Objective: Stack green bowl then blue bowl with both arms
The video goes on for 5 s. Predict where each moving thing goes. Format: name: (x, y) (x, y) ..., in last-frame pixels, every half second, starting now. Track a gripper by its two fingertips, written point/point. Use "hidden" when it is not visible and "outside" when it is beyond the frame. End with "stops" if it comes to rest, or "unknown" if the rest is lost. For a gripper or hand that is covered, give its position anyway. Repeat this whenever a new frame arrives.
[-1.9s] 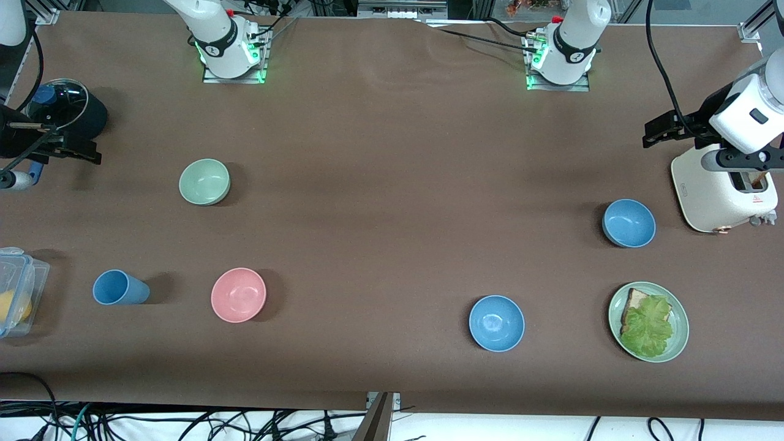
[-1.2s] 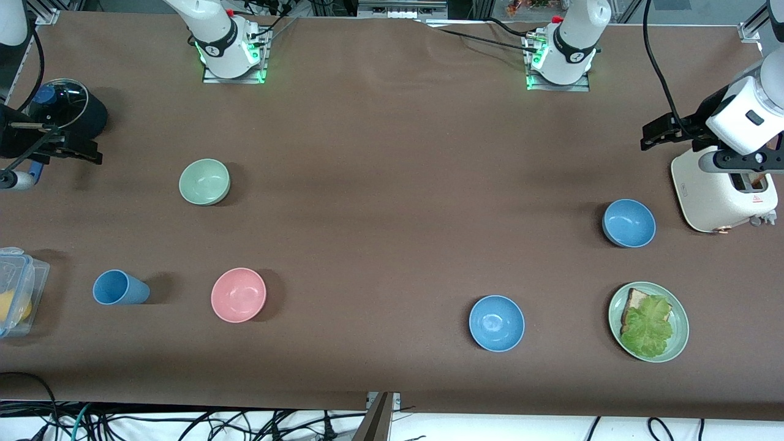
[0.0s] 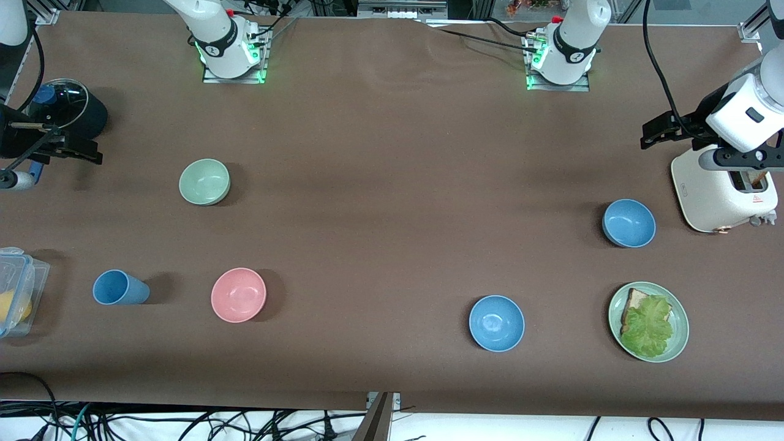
robot's right gripper: (50, 160)/(98, 160) (51, 160)/(99, 160) (50, 160)/(98, 160) (50, 160)/(98, 160) (50, 160)/(98, 160) (50, 160)/(98, 160) (49, 159)/(97, 160) (52, 160)/(99, 161) (69, 165)/(112, 166) (114, 184)/(147, 185) (140, 183)/(170, 185)

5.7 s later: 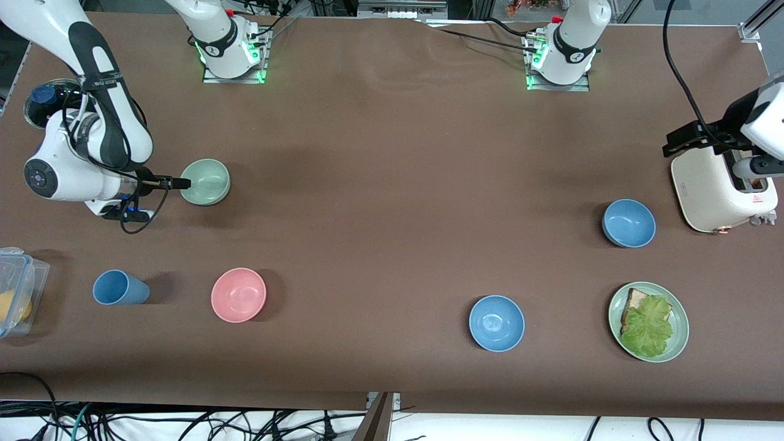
green bowl: (205, 183) (205, 183) (206, 184) (216, 191) (261, 205) (332, 211) (378, 210) (399, 208) stops
blue bowl: (628, 223) (628, 223) (628, 223) (628, 223) (628, 223) (628, 223) (628, 223) (628, 222) (628, 220) (608, 216) (553, 208)
robot's left gripper: (666, 152)/(712, 150) (684, 178)/(727, 172) (667, 191)/(708, 184) (655, 202)/(691, 197) (648, 210)/(681, 206) (635, 220)/(667, 217) (631, 222)/(659, 221) (637, 222)/(646, 221) (642, 223)/(645, 222) (646, 218)/(648, 218) (586, 216)/(588, 216)
robot's right gripper: (159, 181)/(188, 184) (168, 184)/(195, 186) (181, 183)/(193, 184) (191, 189)/(192, 189) (236, 206)/(237, 206) (315, 205)/(317, 205) (361, 206)/(362, 206) (383, 198)/(384, 198) (380, 203)/(390, 205) (332, 212)/(365, 217) (238, 232)/(275, 229)

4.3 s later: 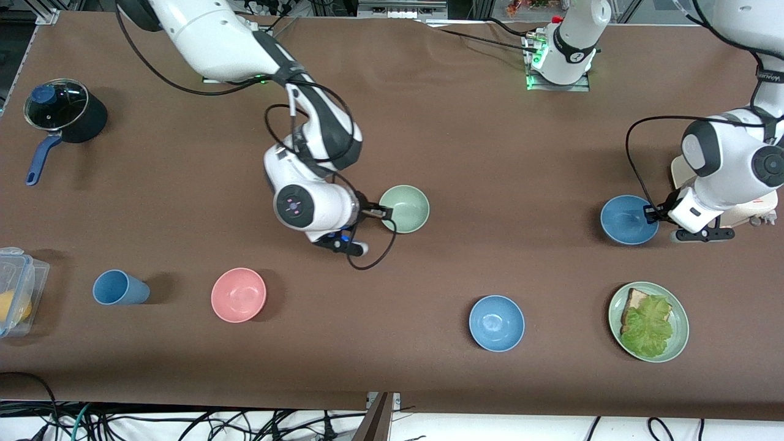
blue bowl: (628, 219) (574, 211) (519, 204) (457, 198) (414, 198) (408, 201) (407, 203) stops
robot's left gripper: (648, 220)/(650, 220) (616, 216)/(618, 217) (542, 208)/(543, 208) (481, 201)/(483, 201) (431, 196)/(433, 196) (422, 199)/(424, 199) (414, 201)/(431, 200) (453, 209)/(483, 206) (566, 197)/(600, 190) (651, 149)/(696, 142) (642, 146)/(691, 141)
robot's right gripper: (361, 205)/(385, 211) (279, 225)/(316, 225) (178, 232)/(214, 230) (118, 216)/(156, 213) (44, 176)/(90, 177) (32, 161)/(81, 164) (36, 157)/(86, 158) (33, 161)/(84, 163) stops

